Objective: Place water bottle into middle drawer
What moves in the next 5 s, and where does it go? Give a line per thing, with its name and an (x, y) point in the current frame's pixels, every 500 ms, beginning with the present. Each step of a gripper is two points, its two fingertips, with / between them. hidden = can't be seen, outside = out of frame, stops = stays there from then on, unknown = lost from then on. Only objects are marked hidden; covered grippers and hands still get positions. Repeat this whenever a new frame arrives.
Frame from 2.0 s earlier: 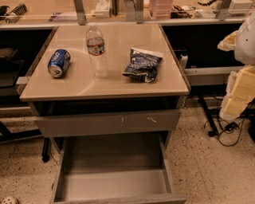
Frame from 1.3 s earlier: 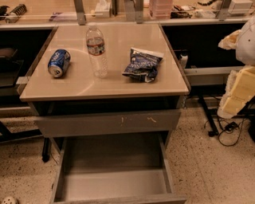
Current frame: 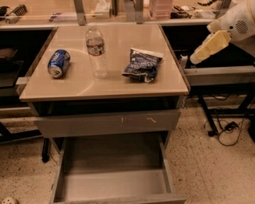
robot gripper with yellow fingers: (193, 60)/(208, 27) (179, 57)/(195, 27) (163, 48)/(174, 25) (158, 50)/(169, 26) (149, 53)/(155, 27) (144, 57)/(148, 31) (142, 59)/(145, 33) (133, 59)/(136, 36) (122, 58)/(125, 36) (110, 57)/(113, 35) (106, 57)/(109, 35)

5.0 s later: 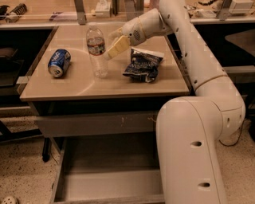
clear plastic water bottle: (97, 51) (97, 51) (97, 51) (97, 51) (97, 51) (96, 50) (96, 49) (97, 49) (101, 48) (106, 55) (108, 62)
robot gripper with yellow fingers: (106, 57)/(109, 35) (104, 57)/(107, 36) (101, 59)/(104, 38) (98, 60)/(101, 40) (96, 61)/(98, 42) (95, 59)/(97, 44) (94, 57)/(96, 46) (95, 57)/(97, 45) (100, 56)/(101, 44) (104, 64)/(105, 51) (105, 72)/(107, 59)

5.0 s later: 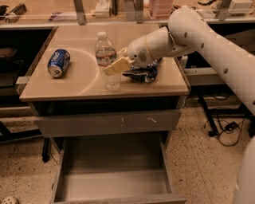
clear plastic water bottle: (108, 62) (110, 68) (112, 75) (114, 79) (113, 86) (110, 101) (107, 125) (107, 129) (106, 142) (106, 153) (107, 159)
robot gripper with yellow fingers: (105, 72)/(107, 59) (108, 78)/(110, 65) (109, 86)/(111, 72) (110, 90)/(112, 75) (108, 97)/(111, 82) (104, 111)/(107, 96) (99, 135)/(103, 121) (99, 139)/(103, 125) (97, 150)/(104, 138) (97, 161)/(105, 150) (98, 165)/(107, 155)

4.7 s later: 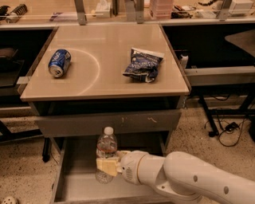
clear plastic water bottle: (106, 156) (107, 160) (107, 162) (108, 164) (109, 165) (112, 165) (116, 164) (121, 163) (124, 162) (125, 159) (125, 157)
robot gripper with yellow fingers: (97, 163)/(106, 153) (98, 166)/(108, 156) (99, 168)/(110, 158) (100, 169)/(112, 160) (101, 169)/(114, 162) (105, 169)/(117, 162) (109, 167)/(123, 162) (114, 165)/(128, 161) (117, 163)/(131, 160) (118, 160)/(132, 157) (118, 158)/(131, 155)

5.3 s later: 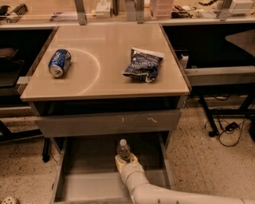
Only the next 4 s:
robot gripper with yellow fingers: (117, 157)/(131, 154) (117, 157)/(130, 154) (116, 157)/(130, 154) (116, 157)/(129, 155) (115, 159)/(128, 157) (114, 159)/(128, 157) (114, 160)/(128, 157) (111, 161)/(131, 158) (102, 166)/(141, 159)

